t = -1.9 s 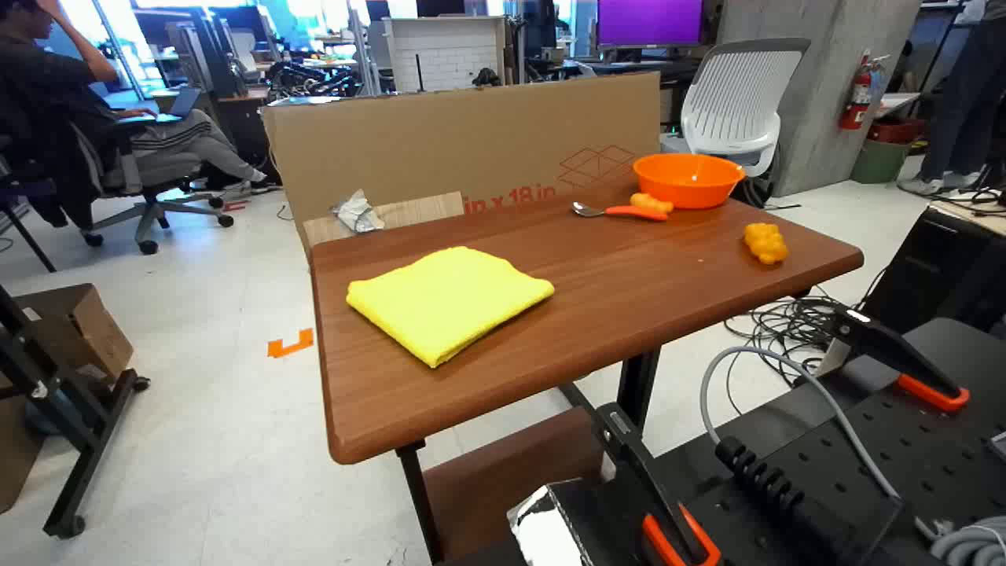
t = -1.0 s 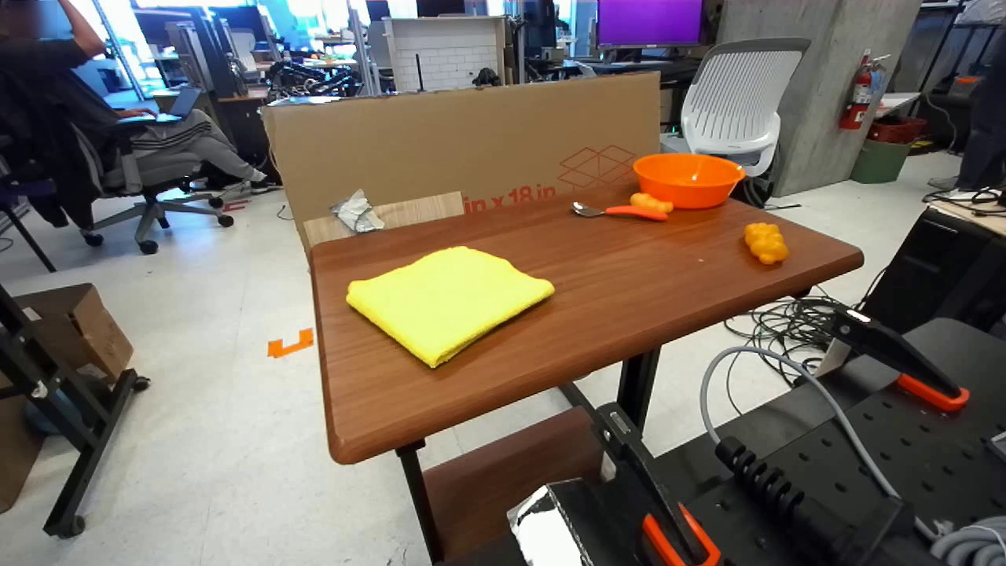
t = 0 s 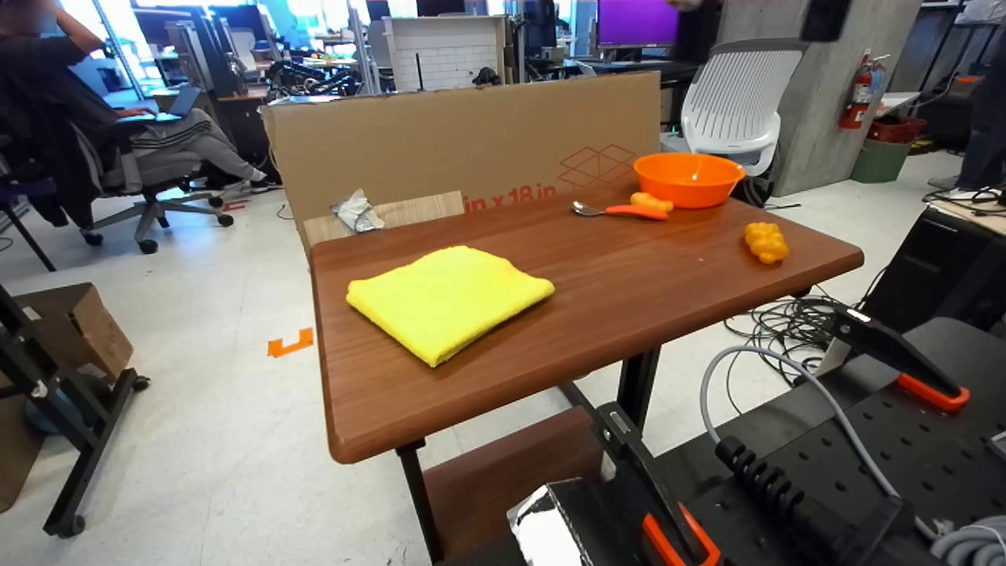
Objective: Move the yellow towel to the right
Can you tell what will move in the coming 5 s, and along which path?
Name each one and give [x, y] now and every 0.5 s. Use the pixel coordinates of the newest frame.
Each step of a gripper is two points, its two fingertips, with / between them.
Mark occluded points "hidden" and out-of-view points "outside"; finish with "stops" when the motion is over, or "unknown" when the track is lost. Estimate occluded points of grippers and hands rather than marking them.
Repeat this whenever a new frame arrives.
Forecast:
yellow folded towel: [448, 299] [448, 299] [448, 299] [448, 299] [451, 295] [457, 289] [462, 283] stops
gripper: [814, 42]/[697, 65] [606, 122]/[496, 154] [509, 201]/[411, 231] [491, 256]/[405, 287] [493, 281]/[415, 314] [490, 282]/[416, 314] [502, 271]/[430, 298] [536, 257]/[468, 276] [544, 254]/[478, 272] [513, 265]/[443, 287] [503, 269]/[433, 294]

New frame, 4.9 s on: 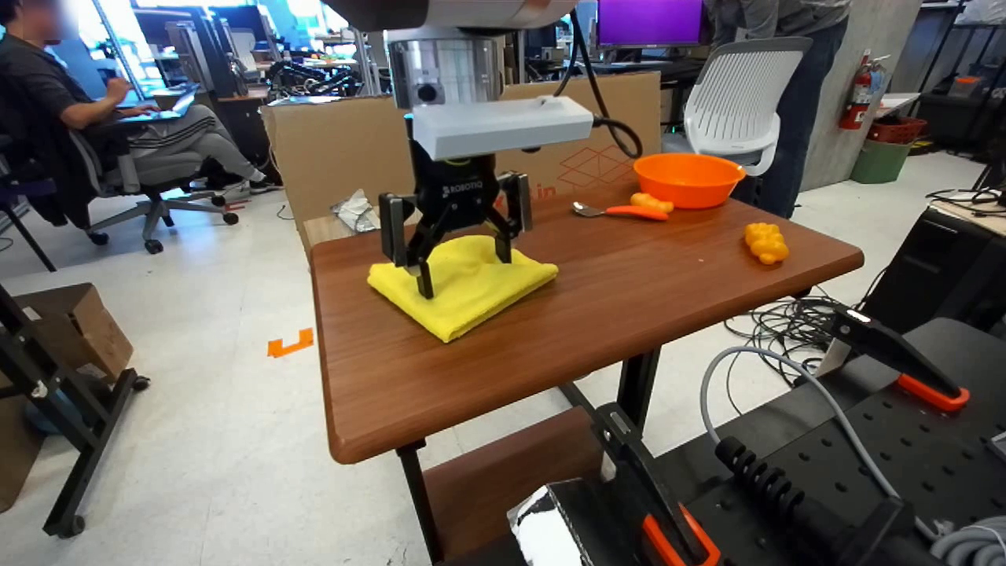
yellow folded towel: [461, 283] [466, 280] [470, 278] [472, 276] [475, 275] [474, 271] [477, 266] [484, 260] [501, 253] [516, 246] [519, 245]
gripper: [501, 270]/[431, 295] [516, 263]/[449, 285] [533, 258]/[468, 279] [534, 255]/[469, 276] [539, 251]/[476, 271] [538, 249]/[475, 269] [538, 246]/[474, 265] [546, 241]/[484, 258] [562, 237]/[501, 251] [585, 229]/[524, 238] [595, 224]/[534, 228]

